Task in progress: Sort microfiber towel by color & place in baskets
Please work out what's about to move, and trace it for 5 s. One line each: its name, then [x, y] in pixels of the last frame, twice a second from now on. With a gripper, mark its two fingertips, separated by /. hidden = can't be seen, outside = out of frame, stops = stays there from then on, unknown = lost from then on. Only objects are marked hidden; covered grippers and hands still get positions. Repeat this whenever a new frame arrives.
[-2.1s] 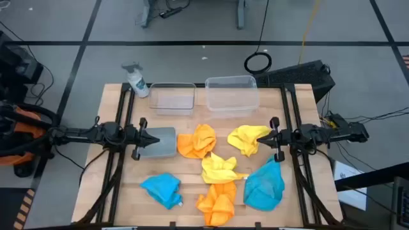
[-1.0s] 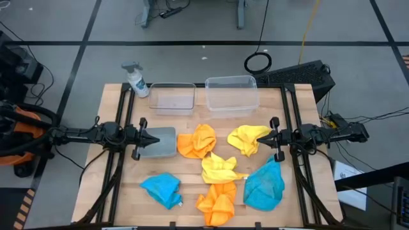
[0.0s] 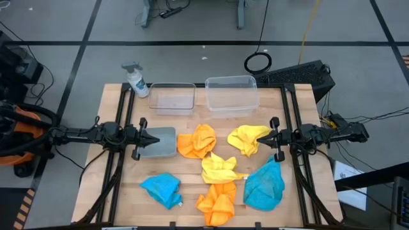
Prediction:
robot's left gripper: [160, 141]/[160, 141] [160, 141]/[160, 141] [160, 141]/[160, 141] [160, 141]/[160, 141] [160, 141]/[160, 141] [160, 141]/[160, 141] [160, 141]/[160, 141] [160, 139]/[160, 139] [156, 136]/[156, 136] [154, 130]/[154, 130] [161, 121]/[161, 122]

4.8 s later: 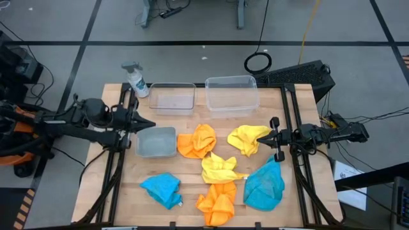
robot's left gripper: [158, 124]/[158, 124] [169, 122]/[168, 127] [182, 128]/[181, 133] [196, 138]/[196, 138] [200, 140]/[200, 140] [203, 143]/[203, 144] [202, 140]/[202, 144] [205, 140]/[204, 147] [202, 143]/[201, 149] [202, 145]/[202, 148] [207, 140]/[207, 141]
robot's right gripper: [257, 141]/[257, 140] [257, 141]/[257, 140] [259, 138]/[259, 138] [269, 126]/[269, 126] [264, 121]/[264, 121] [247, 136]/[247, 136] [237, 149]/[237, 149] [231, 157]/[231, 157] stops

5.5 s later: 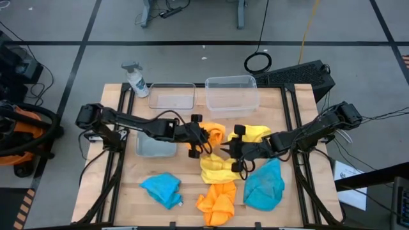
orange microfiber towel: [207, 135] [209, 137] [206, 140] [205, 143] [205, 146] [208, 149] [215, 151] [219, 147] [223, 145] [226, 144] [227, 141]
robot's left gripper: [210, 136]/[209, 136] [211, 138]/[211, 138] [211, 142]/[211, 142] [210, 144]/[209, 150] [200, 136]/[200, 149] [197, 138]/[197, 150] [213, 138]/[213, 152] [219, 135]/[219, 148] [219, 132]/[220, 145] [221, 138]/[221, 138] [221, 135]/[221, 135]
robot's right gripper: [221, 148]/[221, 145] [213, 148]/[216, 133] [206, 145]/[210, 130] [207, 141]/[207, 139] [209, 139]/[210, 137] [212, 147]/[212, 145] [217, 148]/[217, 145] [216, 147]/[217, 138] [224, 155]/[225, 138] [223, 154]/[224, 140] [228, 152]/[231, 138]

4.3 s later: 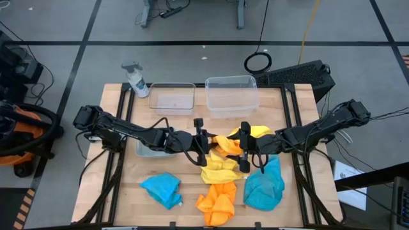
orange microfiber towel: [226, 145] [226, 142] [227, 139] [227, 137] [227, 136] [227, 137] [228, 143] [232, 142] [236, 141] [237, 143] [246, 140]
robot's left gripper: [220, 136]/[221, 141] [220, 136]/[220, 136] [222, 130]/[222, 130] [219, 131]/[219, 131] [221, 133]/[221, 134] [222, 140]/[222, 141] [223, 141]/[223, 142] [217, 137]/[218, 147] [220, 138]/[220, 150] [217, 131]/[218, 142] [223, 135]/[224, 147]
robot's right gripper: [223, 156]/[224, 140] [229, 153]/[231, 139] [226, 151]/[228, 137] [226, 145]/[228, 135] [220, 146]/[222, 133] [220, 149]/[222, 129] [219, 152]/[219, 143] [222, 141]/[222, 138] [228, 145]/[228, 143] [227, 146]/[227, 143] [238, 145]/[238, 142]

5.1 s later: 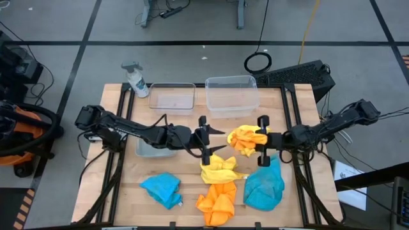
orange microfiber towel: [249, 139] [245, 138] [241, 138] [237, 137] [237, 134] [236, 130] [234, 129] [231, 130] [229, 132] stops
robot's left gripper: [226, 133]/[227, 145] [233, 131]/[235, 150] [239, 133]/[238, 152] [238, 135]/[237, 148] [237, 142]/[237, 143] [235, 135]/[235, 136] [230, 132]/[230, 133] [225, 131]/[225, 132] stops
robot's right gripper: [241, 141]/[241, 138] [242, 139]/[242, 136] [235, 138]/[235, 135] [230, 138]/[230, 135] [229, 137]/[229, 134] [228, 132]/[230, 123] [235, 137]/[238, 124] [238, 144]/[240, 130] [235, 150]/[235, 139] [239, 132]/[241, 125] [235, 143]/[235, 140]

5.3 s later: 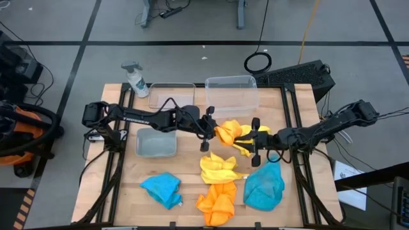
orange microfiber towel: [228, 132] [230, 135] [230, 131] [229, 129] [229, 133] [229, 136] [227, 136] [228, 131] [231, 119] [232, 104] [233, 93]
robot's left gripper: [227, 133]/[227, 134] [230, 132]/[229, 133] [229, 128]/[229, 129] [228, 121]/[228, 122] [230, 130]/[230, 131] [230, 133]/[230, 134] [229, 134]/[229, 136] [222, 129]/[219, 141] [207, 129]/[204, 143] [211, 111]/[212, 126] [202, 107]/[205, 121]
robot's right gripper: [233, 142]/[233, 139] [233, 145]/[234, 138] [239, 138]/[242, 129] [239, 142]/[243, 126] [236, 138]/[240, 121] [229, 139]/[232, 121] [227, 137]/[228, 132] [229, 131]/[229, 129] [237, 120]/[238, 118] [247, 109]/[248, 107] [229, 90]/[230, 88]

